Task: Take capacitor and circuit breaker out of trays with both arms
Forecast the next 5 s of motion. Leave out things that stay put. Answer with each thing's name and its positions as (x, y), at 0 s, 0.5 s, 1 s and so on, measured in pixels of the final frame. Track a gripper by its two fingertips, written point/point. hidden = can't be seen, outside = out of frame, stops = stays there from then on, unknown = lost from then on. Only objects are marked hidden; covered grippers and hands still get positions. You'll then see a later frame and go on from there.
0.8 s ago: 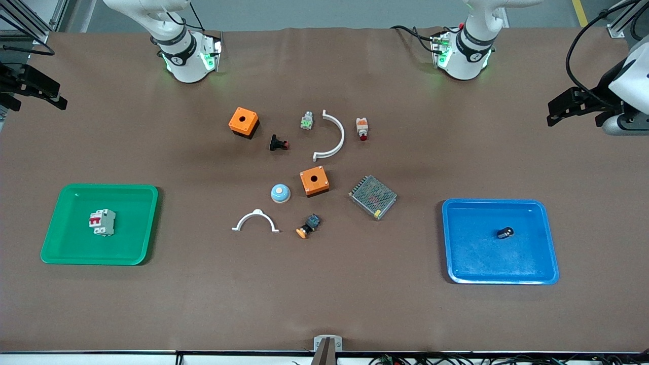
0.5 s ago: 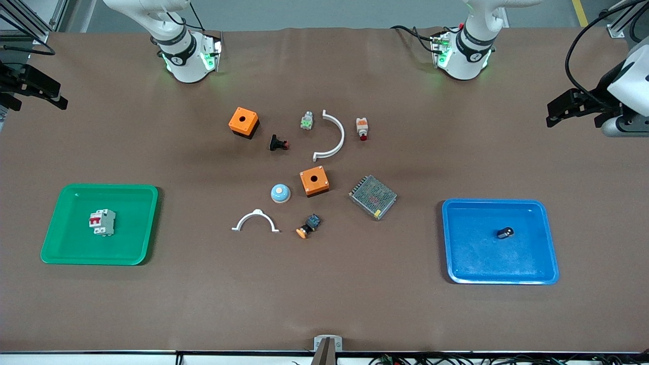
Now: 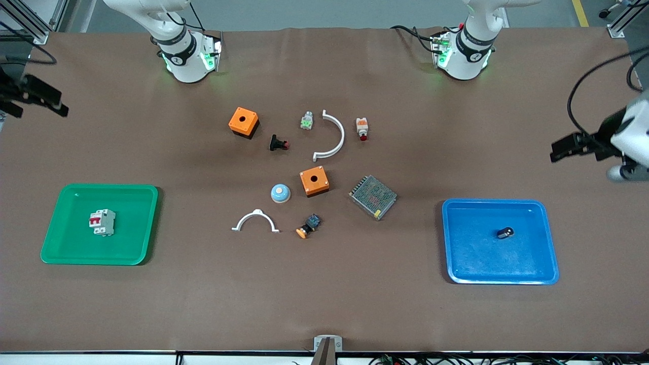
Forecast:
white and red circuit breaker: (102, 222) (102, 222) (102, 222) (102, 222) (102, 222) (102, 221) (99, 218) (125, 208) (190, 191) (234, 178) (242, 173)
small black capacitor: (505, 233) (505, 233) (505, 233) (505, 233) (505, 233) (505, 232) (506, 228) (494, 218) (443, 198) (387, 180) (353, 169)
robot's left gripper: (553, 158)/(594, 157) (535, 212)/(568, 209) (518, 230)/(545, 227) (508, 233)/(531, 231) (501, 235)/(521, 233) (502, 235)/(514, 234) (506, 238)/(516, 237) (493, 219)/(504, 218) (443, 198)/(453, 195) (391, 179)/(400, 174) (359, 170)/(367, 164)
robot's right gripper: (23, 114)/(66, 113) (43, 182)/(78, 184) (50, 222)/(73, 221) (79, 230)/(107, 228) (87, 225)/(113, 222) (94, 224)/(111, 221) (91, 226)/(102, 224) (114, 210)/(126, 210) (202, 192)/(214, 192) (229, 177)/(240, 178) (239, 173)/(249, 174)

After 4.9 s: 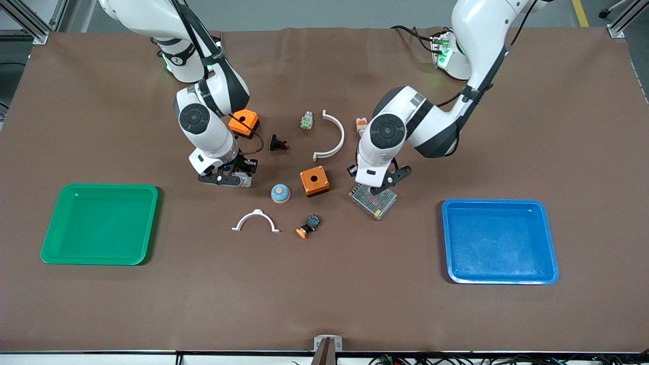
robot's left gripper: (362, 170)/(370, 165) (351, 168)/(359, 162) (343, 170)/(350, 164) (339, 171)/(352, 161) (359, 187)/(384, 173) (437, 204)/(470, 192) (523, 187)/(563, 181) (561, 147)/(606, 143) (555, 115)/(597, 111) (544, 115)/(587, 113) (536, 119)/(578, 118)
robot's right gripper: (239, 173)/(250, 174) (237, 171)/(248, 172) (231, 172)/(249, 174) (204, 172)/(233, 173) (130, 177)/(163, 176) (62, 160)/(99, 161) (40, 158)/(79, 159) (38, 154)/(77, 155) (25, 133)/(67, 132) (18, 108)/(60, 106) (15, 107)/(56, 106)

